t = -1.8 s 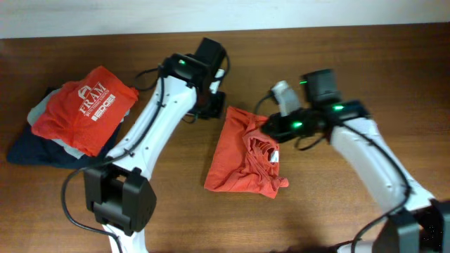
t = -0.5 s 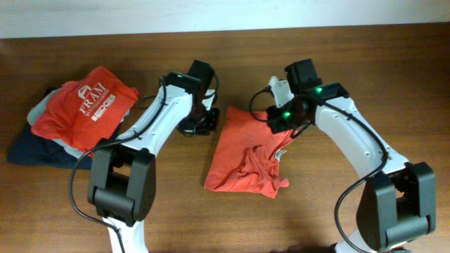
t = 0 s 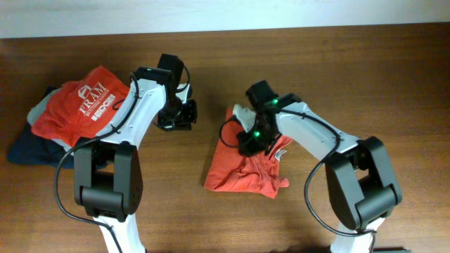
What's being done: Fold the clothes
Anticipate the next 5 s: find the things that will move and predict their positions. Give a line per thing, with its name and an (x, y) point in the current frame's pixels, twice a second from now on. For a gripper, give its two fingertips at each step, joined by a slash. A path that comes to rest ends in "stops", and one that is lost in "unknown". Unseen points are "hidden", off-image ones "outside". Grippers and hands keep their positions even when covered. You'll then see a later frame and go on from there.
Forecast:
red T-shirt with small dark mark: (247, 153) (247, 153) (247, 154) (247, 156) (249, 158) (250, 158) (250, 158) (250, 159) (255, 161) (262, 164) (262, 165)
robot's left gripper: (189, 127)/(190, 127) (190, 128)/(190, 128) (190, 128)/(190, 128) (189, 130)/(190, 129) (185, 130)/(194, 129) (183, 131)/(196, 129) (205, 133)/(224, 136) (212, 139)/(229, 145) (223, 150)/(239, 154) (236, 156)/(244, 156) (237, 155)/(247, 156)
robot's right gripper: (241, 156)/(242, 155) (266, 183)/(267, 183) (240, 135)/(241, 135) (271, 178)/(271, 178) (266, 161)/(266, 160) (277, 202)/(277, 202) (270, 148)/(281, 145) (292, 133)/(307, 134) (284, 138)/(295, 139) (280, 149)/(286, 149) (276, 162)/(276, 162)

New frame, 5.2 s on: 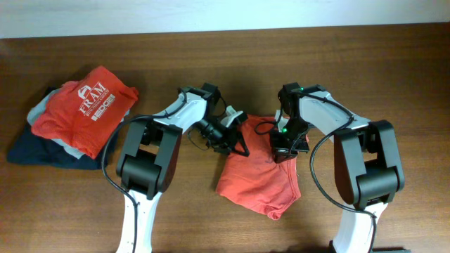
red T-shirt with small dark mark: (262, 165) (228, 140) (188, 115) (105, 105) (83, 111) stops
robot's left gripper: (239, 154)/(248, 154) (243, 159)/(245, 159) (172, 99)/(174, 99) (59, 106)/(62, 104) (37, 120)/(48, 112) (22, 122)/(39, 109) (96, 100)/(137, 104) (117, 89)/(161, 97) stops
robot's right gripper: (276, 162)/(276, 162) (277, 164)/(277, 164) (286, 131)/(289, 131) (286, 134)/(289, 135) (282, 135)/(293, 135) (280, 131)/(294, 131) (289, 86)/(322, 80) (302, 100)/(342, 94) (288, 109)/(322, 97) (320, 148)/(363, 128) (307, 174)/(342, 162)

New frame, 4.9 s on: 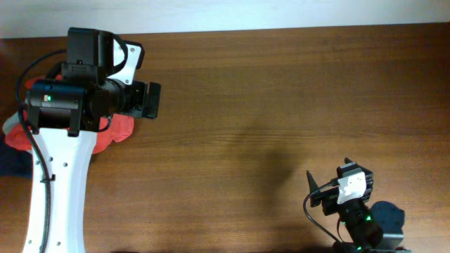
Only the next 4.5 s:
robot's left gripper: (116, 89)/(159, 97) (116, 89)/(159, 97) (116, 89)/(159, 97) (105, 89)/(150, 95) (115, 135)/(155, 140) (126, 168)/(162, 173) (120, 163)/(159, 167) stops

